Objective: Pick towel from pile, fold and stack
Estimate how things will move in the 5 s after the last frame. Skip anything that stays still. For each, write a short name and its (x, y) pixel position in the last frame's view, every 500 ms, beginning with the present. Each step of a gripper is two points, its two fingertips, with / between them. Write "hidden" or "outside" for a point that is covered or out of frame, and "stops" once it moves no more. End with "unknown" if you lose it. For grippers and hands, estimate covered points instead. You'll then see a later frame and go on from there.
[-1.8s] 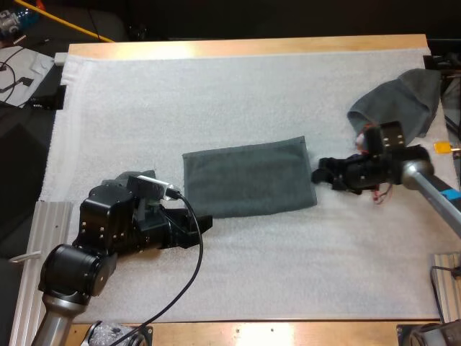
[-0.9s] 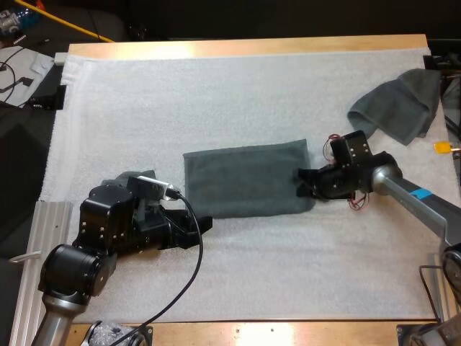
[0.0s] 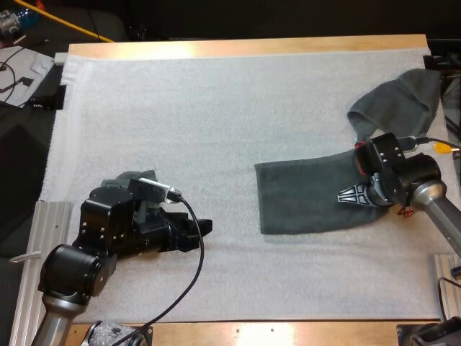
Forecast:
dark gray striped towel: (321, 194) (297, 197) (296, 197) (294, 197) stops
left gripper: (212, 222)/(212, 229) (212, 223)/(212, 230) (213, 223)/(212, 230) (213, 223)/(212, 231) (213, 223)/(212, 231) (213, 223)/(213, 231) (213, 223)/(213, 231) (214, 224)/(214, 231) (228, 210)/(228, 216) (264, 206)/(262, 210) (275, 202)/(273, 205)
right gripper: (338, 195)/(339, 200) (285, 197)/(287, 202) (274, 198)/(275, 207) (262, 199)/(263, 212) (249, 208)/(250, 222) (245, 220)/(245, 233) (280, 219)/(274, 233) (315, 240)/(311, 234) (328, 249)/(326, 231) (330, 252)/(327, 233) (330, 253)/(328, 234)

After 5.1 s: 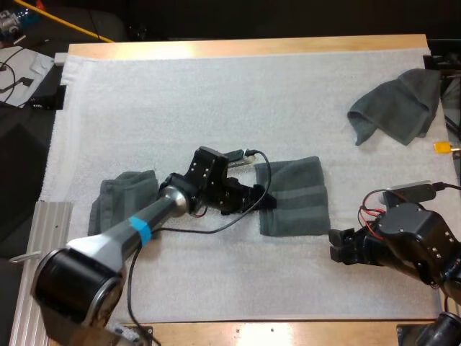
dark gray striped towel: (292, 197) (292, 197) (300, 199) (274, 197) (206, 192) (155, 189) (134, 189) (130, 190) stops
left gripper: (277, 202)/(274, 205) (288, 206)/(284, 207) (297, 204)/(293, 213) (275, 203)/(272, 212) (220, 199)/(217, 205) (176, 194)/(174, 200) (154, 194)/(152, 199) (151, 195)/(147, 202) (154, 196)/(147, 206) (156, 196)/(147, 210) (154, 173)/(143, 185)
right gripper: (331, 253)/(328, 234) (331, 253)/(329, 234) (331, 253)/(330, 235) (331, 253)/(330, 235) (331, 253)/(329, 235) (330, 253)/(329, 235) (330, 255)/(328, 236) (330, 256)/(326, 237) (329, 257)/(325, 239) stops

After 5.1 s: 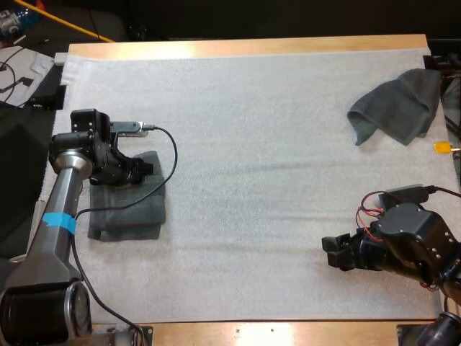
left gripper: (153, 168)/(143, 180) (154, 162)/(144, 175) (148, 158)/(137, 169) (142, 171)/(130, 176) (148, 184)/(135, 183) (145, 201)/(132, 191) (121, 226)/(119, 213) (69, 239)/(114, 241) (72, 285)/(116, 290) (76, 277)/(120, 283) (82, 256)/(124, 261)
right gripper: (328, 259)/(322, 241) (328, 258)/(322, 240) (326, 251)/(322, 233) (329, 223)/(331, 205) (370, 185)/(379, 175) (421, 185)/(436, 175) (433, 208)/(447, 198) (457, 229)/(460, 244) (455, 271)/(460, 282) (450, 264)/(460, 275) (444, 244)/(460, 256)

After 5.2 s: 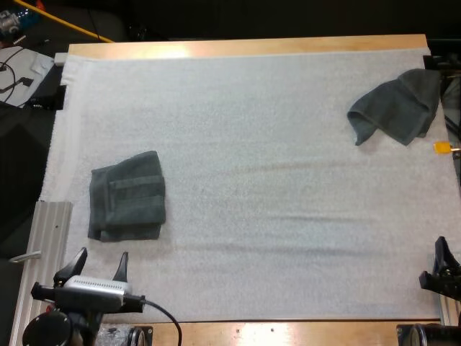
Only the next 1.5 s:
left gripper: (84, 248)/(126, 252) (89, 246)/(129, 250) (93, 244)/(132, 248) (93, 244)/(132, 248)
right gripper: (442, 236)/(460, 249) (432, 238)/(460, 249) (424, 239)/(460, 250) (424, 239)/(460, 250)

